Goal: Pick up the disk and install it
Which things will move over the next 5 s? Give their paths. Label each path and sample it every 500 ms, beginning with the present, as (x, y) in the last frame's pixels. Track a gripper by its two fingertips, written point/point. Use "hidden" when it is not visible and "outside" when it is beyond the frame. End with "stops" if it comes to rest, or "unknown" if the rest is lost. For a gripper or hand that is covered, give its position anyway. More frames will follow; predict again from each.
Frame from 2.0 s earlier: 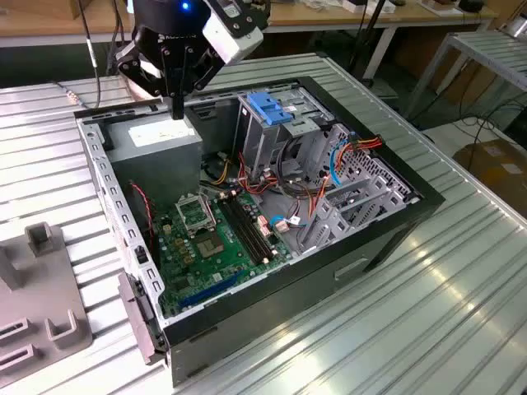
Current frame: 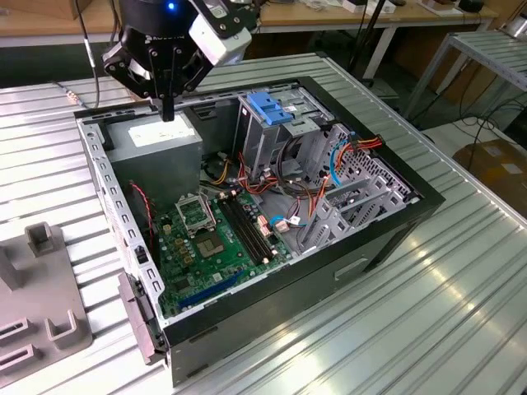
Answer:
gripper: (168, 120)/(168, 120) (165, 121)/(165, 121) (162, 122)/(162, 122) (158, 122)/(158, 122) (155, 123)/(155, 123) (150, 124)/(150, 124) (145, 125)/(145, 125) (141, 126)/(141, 126) (136, 127)/(136, 127) (132, 128)/(132, 128) (126, 129)/(126, 129)

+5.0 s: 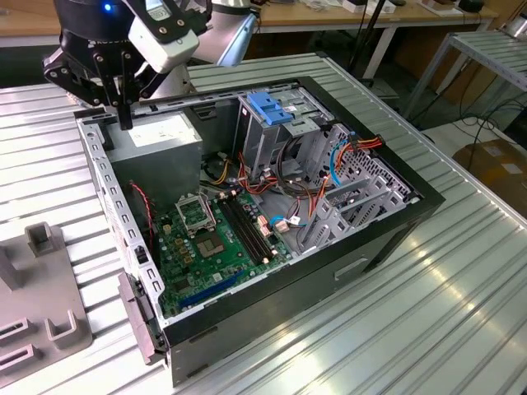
gripper: (126, 129)/(126, 129) (113, 132)/(113, 132) (99, 134)/(99, 134) (87, 137)/(87, 137) (74, 140)/(74, 140) (60, 142)/(60, 143) (40, 147)/(39, 147) (18, 151)/(17, 151) outside outside outside

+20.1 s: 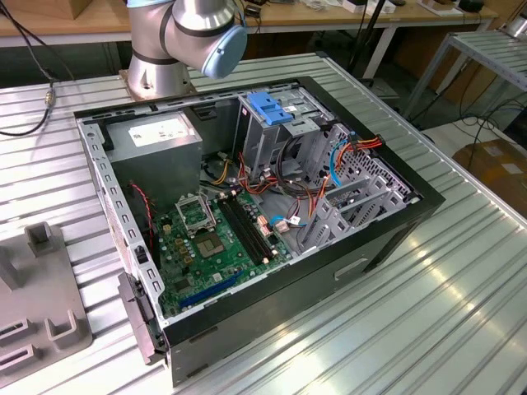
gray plastic parts tray: (35, 303) (34, 304) (34, 305) (34, 305) (31, 306) (27, 306) (24, 306) (24, 307) (25, 308) stops

